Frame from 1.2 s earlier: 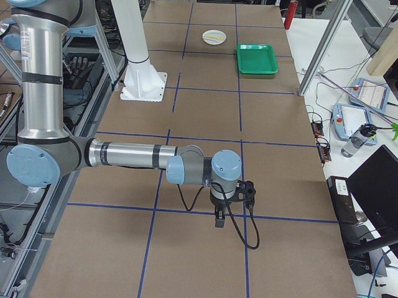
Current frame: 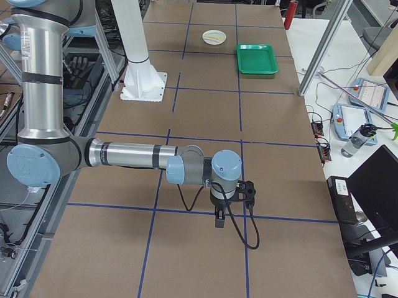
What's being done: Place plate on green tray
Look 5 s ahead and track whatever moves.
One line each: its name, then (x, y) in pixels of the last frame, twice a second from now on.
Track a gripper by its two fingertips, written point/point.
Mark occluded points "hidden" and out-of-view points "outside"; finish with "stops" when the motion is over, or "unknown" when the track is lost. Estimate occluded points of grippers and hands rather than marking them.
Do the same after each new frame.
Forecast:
white plate with yellow utensil: (214, 37) (214, 37) (214, 37) (214, 37) (214, 37) (214, 37) (213, 36) (217, 35) (231, 33) (245, 31) (257, 41)
left gripper: outside outside (215, 25)/(215, 24) (215, 29)/(215, 27) (215, 33)/(215, 31) (214, 34)/(214, 32) (213, 31)/(213, 29) (217, 29)/(217, 27) (230, 27)/(230, 26) (243, 25)/(243, 24) (254, 35)/(254, 33)

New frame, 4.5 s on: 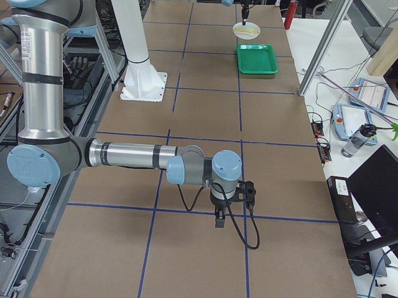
white plate with yellow utensil: (246, 30) (258, 41) (259, 50) (259, 57) stops
left gripper: (244, 25)/(244, 24) (255, 35)/(255, 34) (255, 42)/(255, 40) (254, 48)/(254, 47) (251, 39)/(251, 37) (248, 25)/(248, 23) (244, 12)/(244, 11) outside outside outside outside

